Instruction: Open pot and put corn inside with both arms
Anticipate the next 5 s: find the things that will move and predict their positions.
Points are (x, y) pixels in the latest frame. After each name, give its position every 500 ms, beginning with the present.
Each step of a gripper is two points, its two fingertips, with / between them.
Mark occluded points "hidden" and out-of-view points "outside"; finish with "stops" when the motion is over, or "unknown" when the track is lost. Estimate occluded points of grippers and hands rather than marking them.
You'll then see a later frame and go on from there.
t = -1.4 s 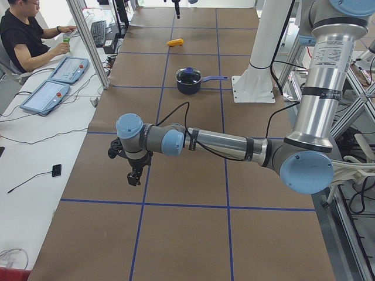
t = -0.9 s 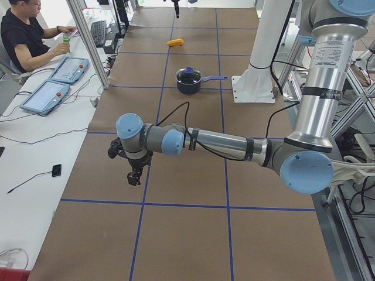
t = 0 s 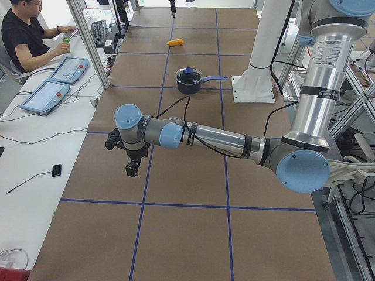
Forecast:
robot's left gripper: (136, 174)/(145, 157) (132, 148)/(140, 132) (135, 115)/(140, 101) (149, 90)/(153, 78) (165, 75)/(169, 65) (174, 69)/(177, 60) (175, 69)/(179, 60) (175, 69)/(179, 60) (176, 70)/(179, 61) (180, 71)/(184, 63) (184, 74)/(187, 65)
robot's right gripper: (174, 17)/(173, 12) (174, 22)/(172, 16) (173, 26)/(171, 20) (173, 30)/(171, 24) (173, 34)/(171, 28) (175, 41)/(172, 35) (178, 44)/(175, 38) (180, 45)/(178, 41) (178, 45)/(177, 42) (175, 46)/(174, 43) (175, 46)/(173, 43)

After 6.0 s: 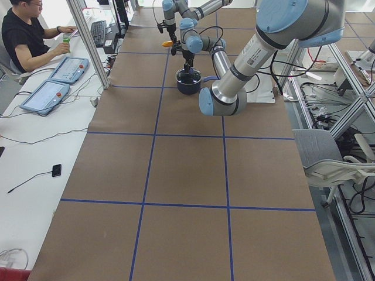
glass lid with blue knob: (189, 75) (189, 75) (189, 75) (187, 72) (185, 69) (178, 74) (170, 82) (166, 89) (162, 96) (159, 105) (160, 122)
robot's left gripper: (188, 76)/(192, 67) (188, 76)/(192, 68) (189, 76)/(191, 70) (189, 74)/(191, 68) (186, 70)/(188, 63) (179, 74)/(182, 68) (170, 83)/(173, 77) (162, 93)/(167, 86) (158, 98)/(163, 91) (156, 107)/(162, 100) (154, 127)/(161, 120)
robot's right gripper: (175, 46)/(173, 43) (175, 46)/(173, 43) (175, 46)/(173, 43) (175, 46)/(173, 43) (174, 46)/(172, 43) (176, 48)/(174, 46) (182, 56)/(180, 54) (189, 64)/(187, 62) (194, 68)/(192, 66) (196, 68)/(191, 66) (194, 66)/(188, 63)

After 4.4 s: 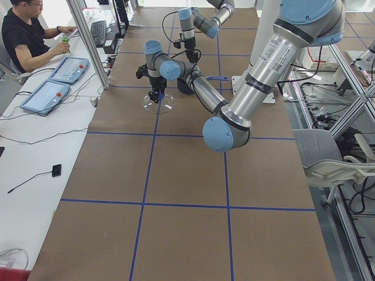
glass lid with blue knob: (158, 102) (160, 118) (162, 135) (163, 145) (164, 146) stops
robot's left gripper: (157, 104)/(162, 97) (153, 122)/(160, 115) (158, 140)/(165, 132) (161, 149)/(167, 140) (162, 149)/(168, 140) (163, 149)/(169, 140) (162, 149)/(170, 137) (152, 146)/(161, 133) (133, 152)/(142, 137) (134, 164)/(143, 148) (142, 180)/(150, 162)
robot's right gripper: (195, 68)/(192, 66) (195, 67)/(189, 64) (189, 63)/(184, 60) (187, 62)/(182, 59) (186, 63)/(181, 59) (186, 63)/(181, 60) (185, 63)/(181, 59) (180, 61)/(176, 57) (168, 52)/(166, 47) (159, 36)/(158, 31) (161, 13)/(160, 7)

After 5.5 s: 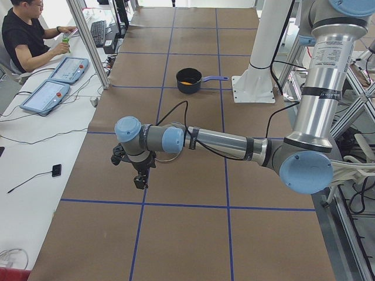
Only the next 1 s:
robot's left gripper: (146, 186)/(153, 168) (148, 189)/(155, 170) (152, 193)/(158, 175)
robot's right gripper: (175, 7)/(173, 1) (183, 9)/(182, 3) (185, 9)/(183, 4)

